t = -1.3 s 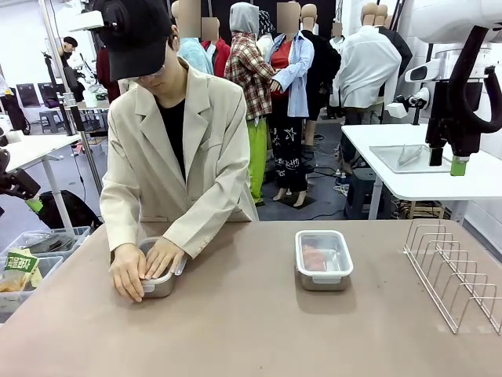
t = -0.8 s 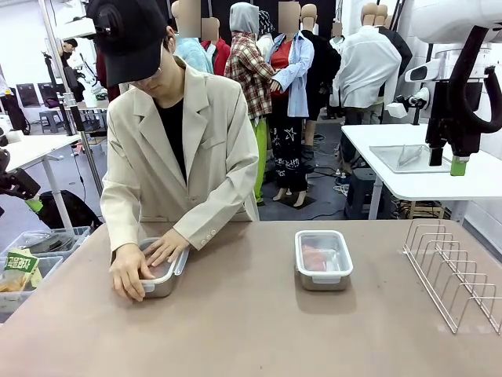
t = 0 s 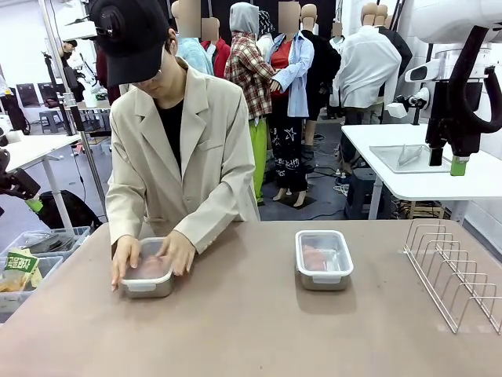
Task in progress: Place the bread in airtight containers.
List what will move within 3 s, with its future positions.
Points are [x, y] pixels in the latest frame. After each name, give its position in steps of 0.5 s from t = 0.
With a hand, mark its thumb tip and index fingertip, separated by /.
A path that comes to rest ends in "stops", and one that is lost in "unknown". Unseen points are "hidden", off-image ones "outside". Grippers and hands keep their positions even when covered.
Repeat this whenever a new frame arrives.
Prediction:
hand on the left: [134, 266]/[121, 280] [133, 266]/[109, 278] [135, 264]/[127, 275] [196, 229]/[189, 236] outside outside outside
hand on the right: [158, 255]/[164, 269] [166, 261]/[173, 284] [168, 255]/[175, 276] outside outside outside outside

